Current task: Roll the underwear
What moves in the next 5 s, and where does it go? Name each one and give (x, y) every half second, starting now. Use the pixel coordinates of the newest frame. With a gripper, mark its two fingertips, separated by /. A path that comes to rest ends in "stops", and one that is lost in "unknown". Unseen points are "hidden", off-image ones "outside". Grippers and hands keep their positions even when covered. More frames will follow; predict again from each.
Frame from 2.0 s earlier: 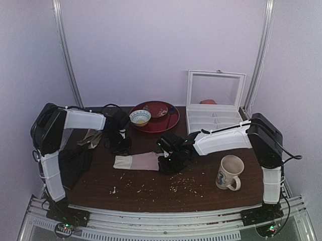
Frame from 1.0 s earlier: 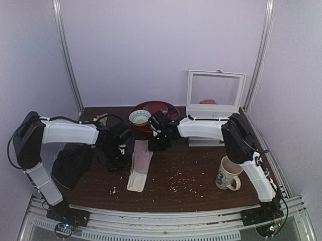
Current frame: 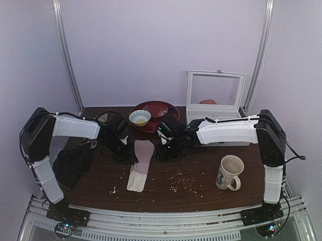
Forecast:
left gripper: (134, 164)/(138, 162) (132, 162)/(136, 159) (137, 162)/(140, 160) (138, 169)/(142, 167) (135, 174)/(139, 172) (137, 168)/(140, 166) (133, 172)/(137, 170) (134, 171)/(138, 168) (135, 168)/(139, 166) (133, 175)/(137, 172) (132, 175)/(136, 173)
right gripper: (159, 160)/(156, 157) (154, 174)/(149, 168) (155, 184)/(150, 178) (151, 192)/(147, 186) (144, 195)/(141, 189) (137, 192)/(135, 187) (129, 193)/(129, 188) (136, 193)/(134, 188) (143, 192)/(140, 188) (132, 194)/(131, 189) (128, 195)/(128, 190)

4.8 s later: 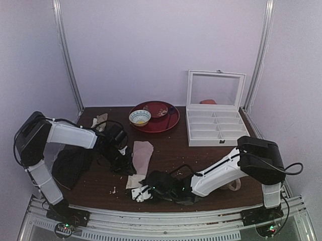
left gripper: (132, 175)/(136, 173) (132, 175)/(136, 173) (132, 175)/(136, 173) (131, 174)/(135, 172) (128, 172)/(132, 169) (128, 172)/(133, 168) (129, 172)/(134, 168) (129, 173)/(133, 169) (127, 167)/(131, 164) stops
right gripper: (128, 194)/(129, 189) (127, 195)/(127, 190) (132, 194)/(131, 189) (141, 184)/(138, 179) (141, 172)/(137, 168) (142, 173)/(137, 169) (144, 175)/(139, 171) (146, 177)/(142, 173) (145, 176)/(141, 172) stops

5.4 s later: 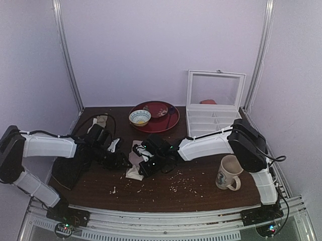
right gripper: (143, 176)/(139, 172) (143, 176)/(139, 172) (143, 176)/(139, 172) (144, 176)/(140, 172) (147, 177)/(143, 173) (142, 182)/(137, 178) (140, 182)/(136, 178) (139, 183)/(135, 178) (140, 180)/(135, 176) (142, 175)/(136, 172) (144, 176)/(137, 174)

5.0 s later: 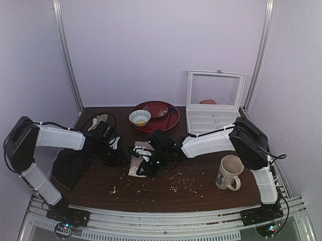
left gripper: (125, 165)/(128, 163) (127, 163)/(130, 160) (129, 164)/(133, 162) (130, 166)/(134, 163) (130, 167)/(135, 165) (131, 169)/(135, 166) (130, 169)/(134, 167) (131, 169)/(134, 167) (132, 169)/(135, 166) (133, 169)/(137, 166) (134, 168)/(138, 165)
right gripper: (144, 176)/(137, 174) (145, 176)/(138, 175) (144, 173)/(138, 172) (143, 172)/(138, 171) (142, 171)/(138, 170) (142, 170)/(138, 169) (144, 170)/(140, 169) stops

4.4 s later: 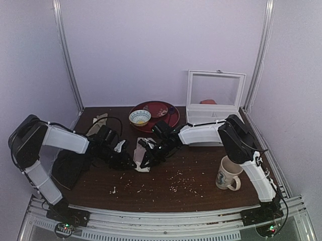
right gripper: (144, 168)/(140, 167) (144, 168)/(140, 167) (143, 168)/(140, 167) (143, 168)/(140, 167) (143, 168)/(140, 167) (144, 168)/(140, 167) (147, 169)/(143, 167) (148, 171)/(144, 168) (149, 174)/(144, 169) (147, 174)/(143, 169) (146, 174)/(142, 169)

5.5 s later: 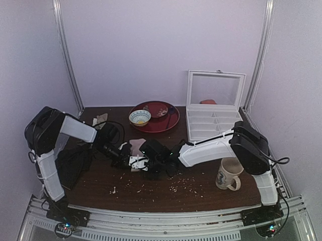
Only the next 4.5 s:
pink and white underwear: (138, 155) (137, 160) (137, 159) (137, 161) (137, 162) (137, 163) (138, 163) stops
left gripper: (131, 168)/(134, 166) (120, 164)/(124, 161) (118, 167)/(122, 164) (119, 170)/(123, 166) (125, 172)/(129, 170) (128, 174)/(133, 172) (130, 175)/(134, 173) stops
right gripper: (144, 174)/(140, 170) (141, 175)/(136, 173) (140, 171)/(136, 170) (139, 173)/(135, 172) (139, 174)/(135, 173) (140, 174)/(136, 174) (142, 174)/(138, 174) (145, 173)/(141, 172) (142, 177)/(138, 173) (140, 182)/(135, 177)

